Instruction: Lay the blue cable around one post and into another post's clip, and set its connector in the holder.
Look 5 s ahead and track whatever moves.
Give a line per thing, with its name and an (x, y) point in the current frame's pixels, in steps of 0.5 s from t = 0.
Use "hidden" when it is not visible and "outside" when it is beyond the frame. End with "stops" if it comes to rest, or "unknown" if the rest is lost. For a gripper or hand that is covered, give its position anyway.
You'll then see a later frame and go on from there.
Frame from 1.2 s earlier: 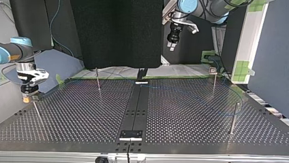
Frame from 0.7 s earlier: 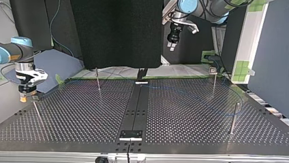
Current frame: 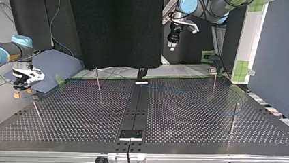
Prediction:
robot's left gripper: (170, 48) (171, 48) (170, 47) (170, 47) (173, 50) (178, 51) stops
robot's right gripper: (22, 93) (11, 87) (14, 89) (27, 84) (56, 75) (74, 72) (95, 65) (113, 60) (120, 50) (132, 44) (132, 39)

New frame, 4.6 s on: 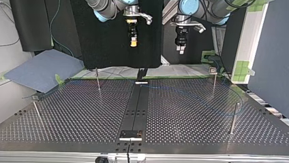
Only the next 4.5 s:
robot's right gripper: (135, 42) (130, 39) (125, 46) (128, 46) stops

